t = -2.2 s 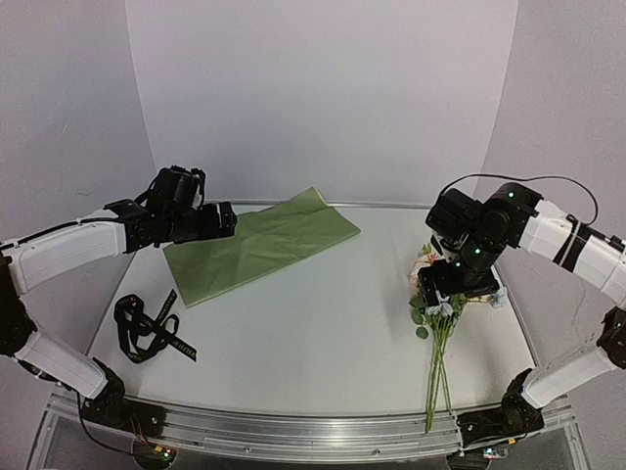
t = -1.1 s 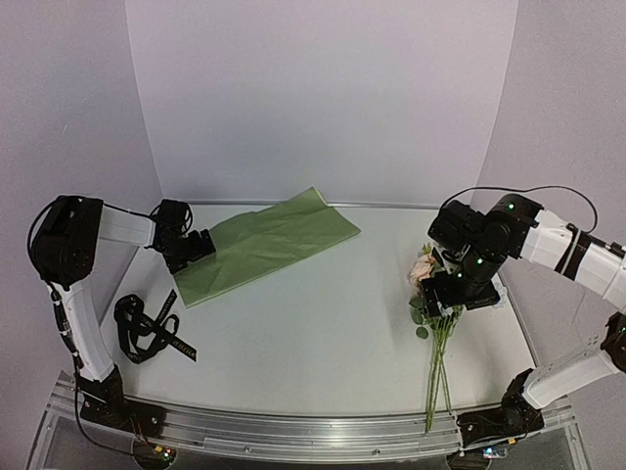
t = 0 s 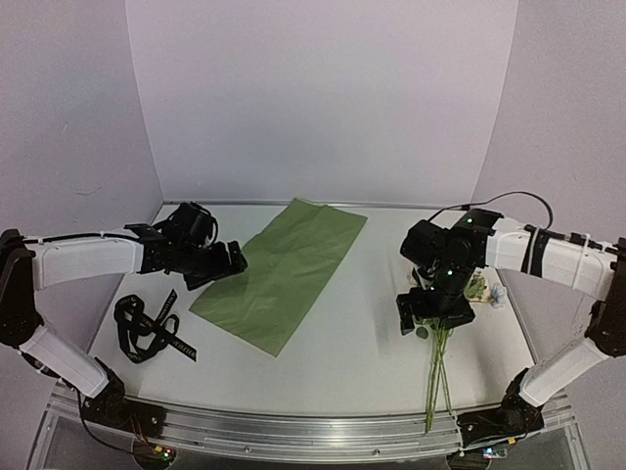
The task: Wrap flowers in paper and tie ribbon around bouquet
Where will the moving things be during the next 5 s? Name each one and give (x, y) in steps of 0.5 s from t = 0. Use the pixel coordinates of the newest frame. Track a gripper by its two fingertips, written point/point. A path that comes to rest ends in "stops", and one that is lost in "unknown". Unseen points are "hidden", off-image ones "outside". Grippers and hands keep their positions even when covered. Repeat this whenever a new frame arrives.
green and tan wrapping paper: (281, 275) (281, 275) (282, 276) (286, 279) (291, 281) (291, 282) (292, 281) (294, 277) (294, 275) (295, 275) (302, 276)
robot's left gripper: (211, 279)/(246, 266) (187, 292)/(210, 279) (196, 293)/(217, 283) (215, 312)/(228, 307) (219, 305)/(236, 297) (219, 285)/(236, 276) (217, 285)/(234, 276) (215, 289)/(232, 279) (220, 281)/(240, 269) (247, 259)/(263, 250) (259, 257)/(268, 253)
robot's right gripper: (403, 331)/(445, 326) (356, 323)/(397, 327) (327, 317)/(364, 326) (322, 323)/(357, 332) (332, 348)/(368, 335) (306, 363)/(322, 328) (306, 354)/(313, 334) (311, 346)/(311, 346) (319, 339)/(337, 326) (329, 312)/(357, 315) (327, 313)/(353, 320)

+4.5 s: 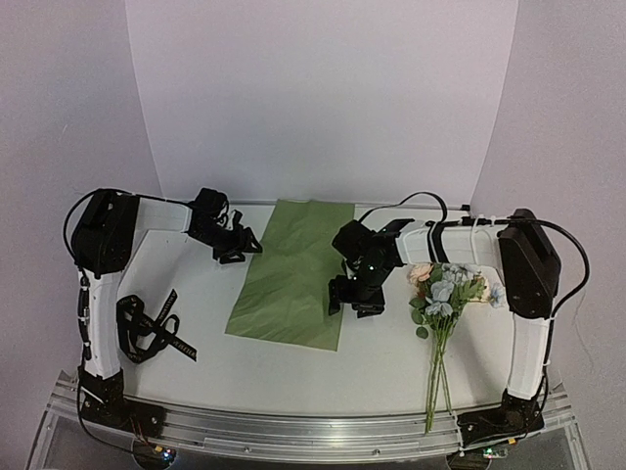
green and tan wrapping paper: (294, 275) (301, 276) (298, 277) (287, 277) (253, 275) (267, 289) (273, 292) (280, 295) (286, 299) (290, 298) (299, 289)
robot's left gripper: (245, 259)/(261, 250) (259, 257)/(268, 253) (263, 256)/(263, 256) (251, 238)/(251, 238) (239, 209)/(239, 209) (279, 234)/(279, 234) (290, 237)/(290, 237) (299, 237)/(299, 237) (304, 237)/(304, 237) stops
robot's right gripper: (330, 313)/(358, 315) (327, 312)/(353, 319) (322, 310)/(345, 320) (297, 313)/(320, 326) (307, 299)/(337, 318) (324, 297)/(358, 313) (315, 244)/(353, 256) (304, 267)/(339, 273) (303, 258)/(338, 264) (305, 268)/(330, 272) (325, 273)/(325, 273)

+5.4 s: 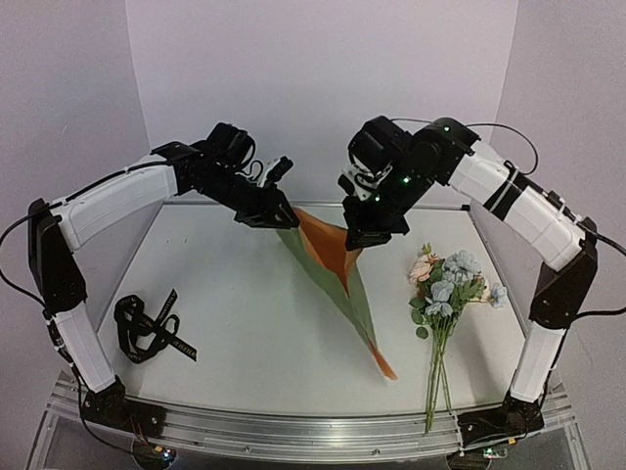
green and tan wrapping paper: (335, 269) (346, 288) (361, 308) (375, 318) (362, 315) (329, 312) (303, 298) (303, 292) (302, 295) (290, 292) (288, 291)
robot's left gripper: (291, 226)/(298, 225) (255, 248)/(269, 243) (262, 284)/(284, 274) (275, 335)/(301, 329) (262, 301)/(291, 302) (246, 290)/(273, 289) (264, 300)/(284, 297) (252, 313)/(265, 312) (231, 301)/(241, 299) (211, 285)/(224, 283) (242, 276)/(262, 276)
robot's right gripper: (348, 247)/(349, 247) (366, 240)/(367, 240) (434, 286)/(434, 286) (465, 309)/(465, 309) (456, 321)/(456, 321) (401, 323)/(401, 323) (365, 286)/(365, 286) (358, 325)/(364, 327) (378, 333)/(406, 338) (414, 332)/(451, 339) (427, 341)/(467, 340)

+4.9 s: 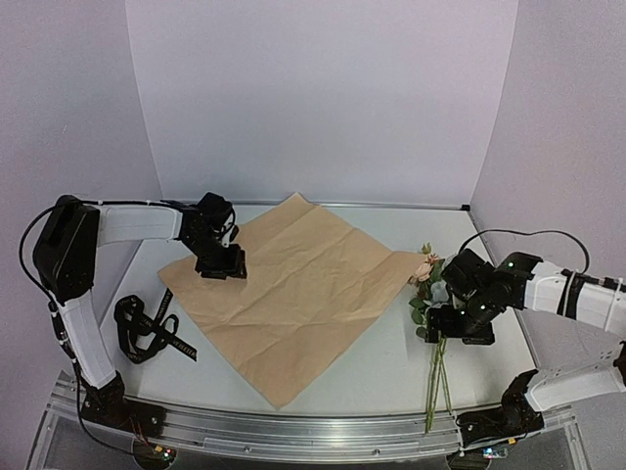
green and tan wrapping paper: (288, 291) (288, 291) (289, 292) (291, 295) (301, 302) (306, 318) (303, 324) (298, 324) stops
bunch of artificial flowers: (448, 309) (448, 309) (447, 308) (452, 294) (475, 255) (465, 246) (454, 242) (402, 228) (320, 224) (305, 238) (302, 247)
robot's left gripper: (226, 278)/(246, 277) (307, 321)/(325, 326) (311, 335)/(328, 341) (318, 337)/(334, 344) (334, 345)/(349, 354) (341, 366)/(353, 377) (323, 371)/(336, 383) (284, 328)/(304, 337) (236, 311)/(253, 312) (232, 320)/(247, 321) (232, 320)/(247, 321)
robot's right gripper: (426, 339)/(466, 340) (425, 351)/(458, 349) (427, 357)/(446, 358) (449, 346)/(451, 346) (478, 311)/(481, 311) (467, 296)/(470, 296) (444, 290)/(447, 291) (389, 273)/(392, 274) (305, 261)/(308, 262) (298, 270)/(300, 271) (295, 288)/(298, 288)

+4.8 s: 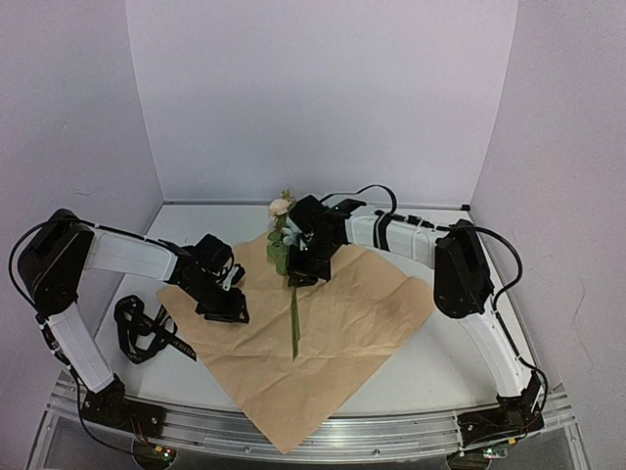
green and tan wrapping paper: (296, 324) (296, 324) (296, 323) (296, 323) (296, 323) (295, 319) (294, 312) (292, 306) (293, 302) (295, 300) (297, 299)
robot's left gripper: (232, 320)/(247, 321) (233, 320)/(247, 321) (233, 320)/(248, 320) (233, 318)/(249, 319) (231, 309)/(249, 306) (225, 310)/(244, 307) (223, 310)/(241, 307) (220, 297)/(239, 294) (220, 282)/(239, 280) (257, 301)/(271, 303) (264, 327)/(277, 328)
robot's right gripper: (292, 283)/(295, 284) (302, 284)/(304, 285) (293, 285)/(312, 289) (305, 284)/(340, 284) (363, 391)/(375, 353) (347, 412)/(337, 371) (329, 397)/(325, 382) (330, 361)/(330, 361) (338, 314)/(338, 314) (341, 304)/(344, 302) (336, 308)/(366, 296)

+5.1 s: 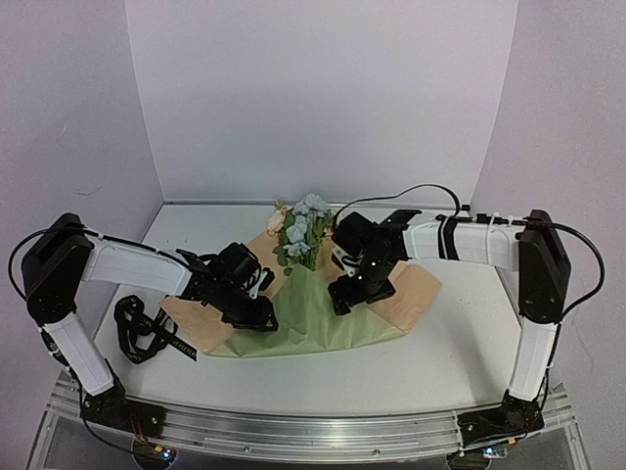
green and tan wrapping paper: (297, 299) (298, 299) (302, 302) (304, 304) (304, 305) (304, 306) (305, 306) (307, 306) stops
bunch of artificial flowers: (305, 251) (306, 251) (310, 254) (312, 256) stops
robot's left gripper: (264, 327)/(276, 328) (270, 322)/(282, 323) (271, 326)/(284, 328) (279, 335)/(291, 338) (288, 352)/(302, 359) (294, 351)/(307, 358) (288, 346)/(301, 352) (293, 347)/(305, 353) (295, 346)/(308, 352) (293, 354)/(304, 361) (285, 359)/(295, 364)
robot's right gripper: (338, 312)/(369, 300) (353, 328)/(378, 324) (370, 340)/(384, 339) (379, 350)/(396, 352) (373, 323)/(399, 324) (378, 334)/(400, 331) (368, 346)/(378, 345) (390, 349)/(398, 347) (404, 353)/(412, 351) (398, 346)/(413, 344) (365, 350)/(378, 349)

